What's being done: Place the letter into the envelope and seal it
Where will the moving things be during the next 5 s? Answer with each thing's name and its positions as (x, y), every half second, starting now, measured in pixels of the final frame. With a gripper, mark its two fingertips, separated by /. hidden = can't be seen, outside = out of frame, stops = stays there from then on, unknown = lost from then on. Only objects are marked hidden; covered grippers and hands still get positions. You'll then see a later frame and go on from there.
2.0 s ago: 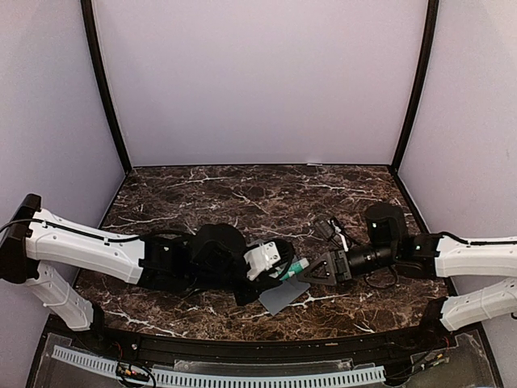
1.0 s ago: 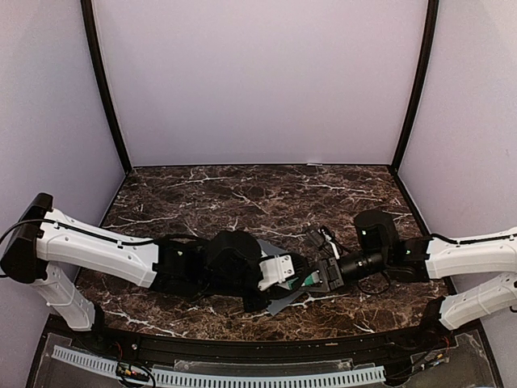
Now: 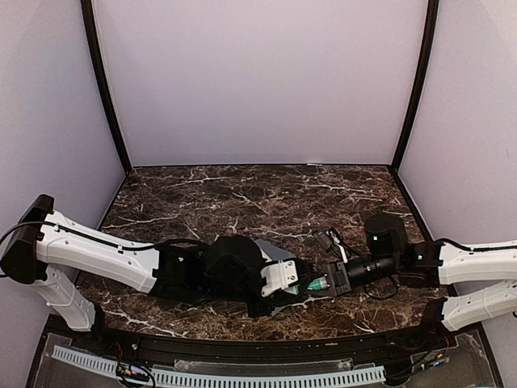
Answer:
green and white glue stick: (311, 285) (317, 285) (316, 282) (314, 277) (310, 272) (310, 272) (308, 271) (297, 248) (283, 219) (270, 197) (260, 187)
small white cap: hidden (295, 290) hidden hidden hidden hidden hidden (191, 277) stops
robot's left gripper: (292, 285)/(294, 295) (295, 287)/(297, 296) (253, 294)/(256, 303) (205, 266)/(212, 271) (188, 265)/(195, 267) (189, 276)/(198, 277) (186, 265)/(211, 269) (189, 239)/(214, 239) (209, 219)/(225, 216) (229, 192)/(236, 179) (248, 182)/(253, 173)
robot's right gripper: (300, 290)/(302, 289) (306, 290)/(307, 289) (309, 288)/(311, 287) (305, 275)/(307, 274) (302, 273)/(304, 272) (302, 273)/(304, 272) (300, 273)/(302, 273) (288, 248)/(291, 248) (270, 204)/(272, 202) (264, 187)/(266, 183) (246, 186)/(250, 180)

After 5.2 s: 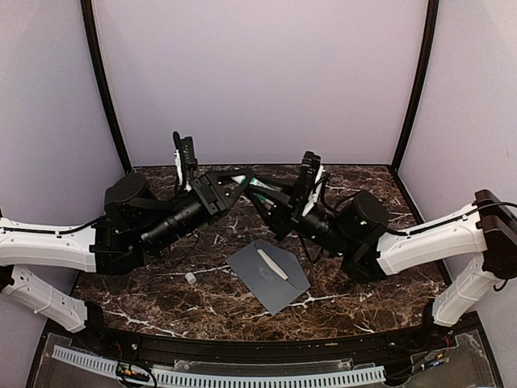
green and white glue stick: (257, 186) (258, 187) (262, 196) (268, 206) (274, 217) (276, 228) (277, 228) (281, 223) (285, 217) (279, 225) (274, 229)
robot's left gripper: (250, 179)/(253, 173) (249, 174)/(251, 171) (240, 174)/(244, 173) (261, 184)/(267, 187) (275, 203)/(279, 208) (279, 214)/(283, 220) (279, 213)/(284, 219) (258, 206)/(270, 235) (260, 241)/(255, 271) (284, 253)/(280, 273) (286, 255)/(283, 264)
robot's right gripper: (245, 185)/(248, 179) (241, 192)/(252, 178) (266, 210)/(279, 192) (266, 232)/(275, 212) (264, 244)/(271, 227) (265, 235)/(272, 223) (267, 232)/(270, 226) (272, 228)/(275, 222) (278, 224)/(276, 215) (267, 239)/(263, 230) (265, 240)/(262, 231)

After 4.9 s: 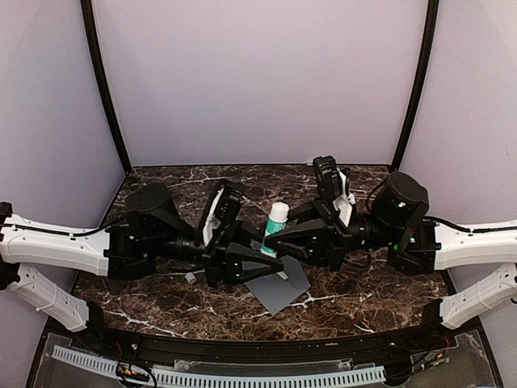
green and white glue stick: (274, 230) (272, 220) (267, 200) (263, 198) (261, 205) (264, 230) (268, 238) (260, 203) (254, 186) (261, 200) (263, 228)
robot's left gripper: (286, 253)/(282, 266) (287, 246)/(286, 255) (273, 214)/(278, 220) (273, 216)/(279, 223) (274, 224)/(276, 233) (280, 254)/(277, 266) (283, 265)/(280, 276) (275, 224)/(277, 234) (260, 203)/(267, 210) (268, 217)/(274, 225) (278, 247)/(278, 259)
robot's right gripper: (265, 240)/(262, 231) (263, 232)/(262, 223) (252, 198)/(259, 194) (250, 204)/(265, 196) (269, 226)/(278, 203) (271, 260)/(268, 230) (253, 255)/(252, 245) (245, 208)/(250, 201) (240, 187)/(250, 184) (233, 214)/(261, 191) (276, 251)/(278, 209)

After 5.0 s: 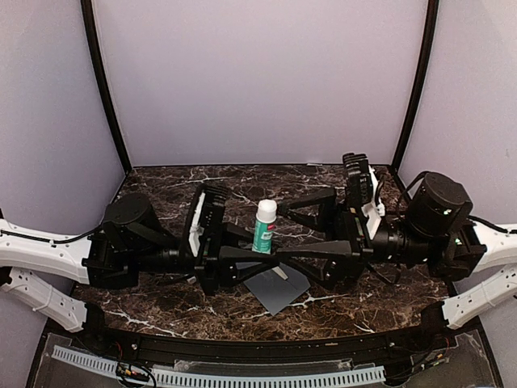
green and white glue stick: (263, 229) (265, 218) (266, 207) (265, 193) (271, 211) (284, 229) (280, 243) (280, 234) (279, 214) (277, 202) (275, 195)
robot's left gripper: (278, 247)/(278, 259) (286, 265)/(284, 277) (286, 261)/(284, 273) (272, 212)/(278, 220) (265, 229)/(278, 257) (261, 218)/(277, 244) (283, 230)/(292, 243) (282, 228)/(287, 235) (275, 196)/(281, 197) (271, 190)/(274, 189) (272, 185)/(273, 183)
robot's right gripper: (276, 251)/(278, 209) (258, 268)/(257, 242) (254, 255)/(254, 244) (247, 201)/(254, 196) (260, 217)/(266, 211) (271, 245)/(275, 236) (271, 258)/(274, 249) (269, 261)/(284, 228) (266, 240)/(289, 201) (278, 222)/(301, 185) (270, 208)/(284, 184)

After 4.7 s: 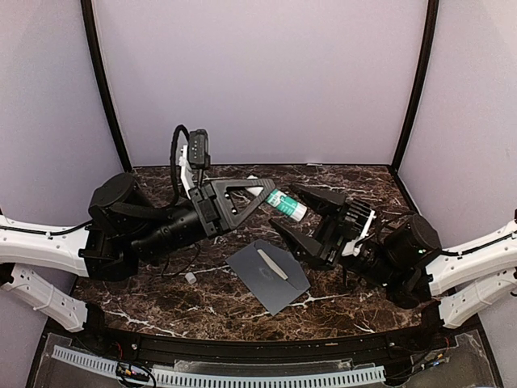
green and white glue stick: (276, 198) (275, 193) (273, 188) (273, 187) (272, 187) (276, 192) (277, 194) (279, 195) (279, 197) (279, 205) (278, 213)
robot's left gripper: (272, 186)/(273, 184) (273, 185)/(273, 183) (268, 176)/(268, 174) (269, 179)/(269, 177) (269, 180)/(269, 178) (269, 177)/(270, 175) (273, 182)/(274, 180) (273, 183)/(274, 181) (255, 200)/(259, 196) (234, 207)/(237, 206) (267, 205)/(269, 206)
robot's right gripper: (272, 220)/(290, 188) (262, 207)/(274, 185) (262, 196)/(269, 183) (254, 204)/(268, 180) (258, 197)/(268, 180) (255, 201)/(271, 176) (259, 195)/(269, 180) (259, 195)/(269, 180) (263, 192)/(269, 183) (267, 203)/(273, 194) (257, 216)/(263, 205)

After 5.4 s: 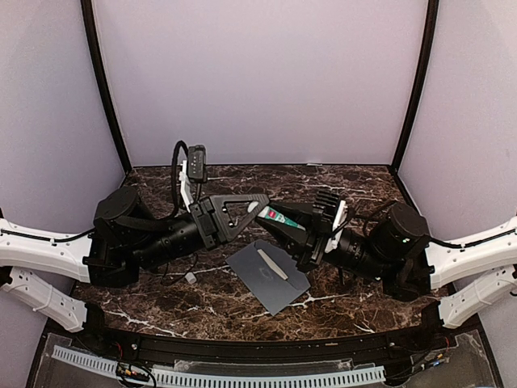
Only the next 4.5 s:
green and white glue stick: (277, 218) (276, 220) (275, 218) (275, 215) (278, 211) (290, 216) (304, 235) hidden hidden hidden
robot's left gripper: (266, 201)/(267, 200) (264, 202)/(265, 201) (262, 197)/(262, 196) (262, 197)/(262, 196) (253, 202)/(254, 199) (219, 232)/(233, 230) (240, 257)/(249, 259) (244, 263)/(248, 264) (247, 263)/(250, 263) (250, 262)/(251, 262)
robot's right gripper: (257, 216)/(263, 205) (256, 226)/(273, 191) (259, 221)/(272, 195) (259, 217)/(265, 205) (260, 216)/(265, 205) (281, 210)/(288, 204) (299, 232)/(305, 229) (269, 258)/(275, 256) (261, 265)/(267, 263) (264, 265)/(270, 263)

